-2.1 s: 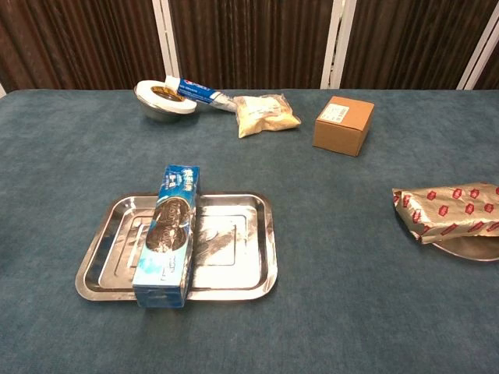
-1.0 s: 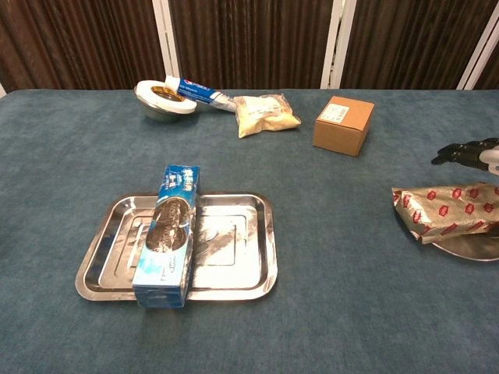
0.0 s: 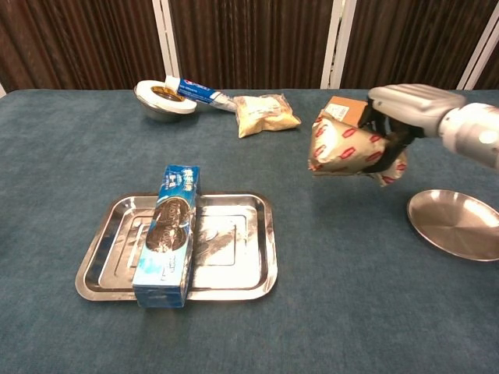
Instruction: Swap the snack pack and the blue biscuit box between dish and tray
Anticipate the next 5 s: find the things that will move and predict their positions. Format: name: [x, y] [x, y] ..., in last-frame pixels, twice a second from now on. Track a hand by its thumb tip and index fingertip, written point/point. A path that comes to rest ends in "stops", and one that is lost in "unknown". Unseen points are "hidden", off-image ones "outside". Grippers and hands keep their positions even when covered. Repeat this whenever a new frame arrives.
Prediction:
gold snack pack with red logos: [356, 150] [310, 180] stops
blue biscuit box: [168, 236] [168, 236] [168, 236] [168, 236] [168, 237] [168, 236] [177, 236] [175, 238] [206, 226] [330, 225] [424, 259]
left robot hand: outside outside [26, 189]/[69, 103] [174, 236]/[225, 148] [168, 231]/[211, 159] [140, 241]/[195, 163] [154, 253]/[209, 178] [152, 252]/[198, 180] [185, 236]/[220, 170] [313, 240]/[342, 176] [409, 268]/[439, 191]
right robot hand: [365, 171]/[361, 132] [351, 185]/[319, 117] outside outside outside outside outside outside outside outside outside

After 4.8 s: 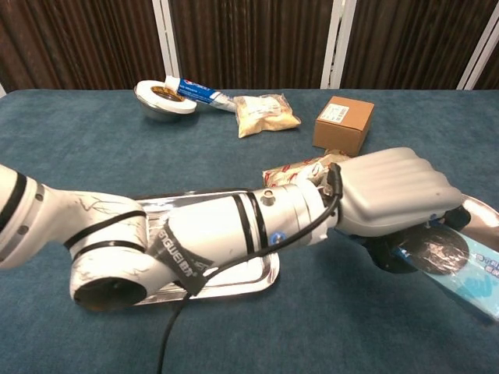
gold snack pack with red logos: [310, 180] [310, 180] [310, 180] [310, 180] [308, 179] [307, 158] [263, 183] [210, 213] [192, 234] stops
blue biscuit box: [430, 255] [416, 264] [411, 264] stops
left robot hand: [412, 267]/[443, 200] [403, 270]/[433, 176] [340, 221]/[366, 144] [301, 189]/[318, 128] [296, 190]/[296, 152] [294, 167]/[285, 143] [245, 192]/[239, 164] [182, 216]/[182, 190] [147, 217]/[143, 169] [9, 134]/[11, 36] [23, 135]/[23, 41]
right robot hand: outside outside outside outside outside outside outside outside outside [477, 166]/[431, 129] [466, 227]/[409, 181]

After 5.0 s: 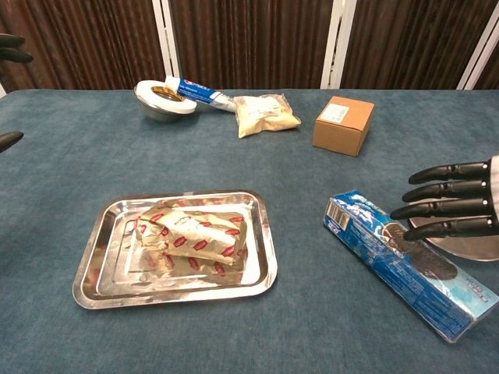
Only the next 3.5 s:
blue biscuit box: [409, 264] [408, 265] [406, 254] [426, 192] [474, 213] [479, 229] stops
left robot hand: [23, 135]/[23, 41] [24, 141]/[27, 49] [22, 142]/[25, 49] [8, 131]/[10, 33] [10, 143]/[18, 50] [9, 150]/[20, 60] outside outside
right robot hand: [466, 227]/[409, 181] [447, 248]/[387, 194] [434, 255]/[375, 191] [458, 203]/[405, 127] [487, 208]/[462, 153] [496, 205]/[440, 171] [497, 140]/[435, 119] outside

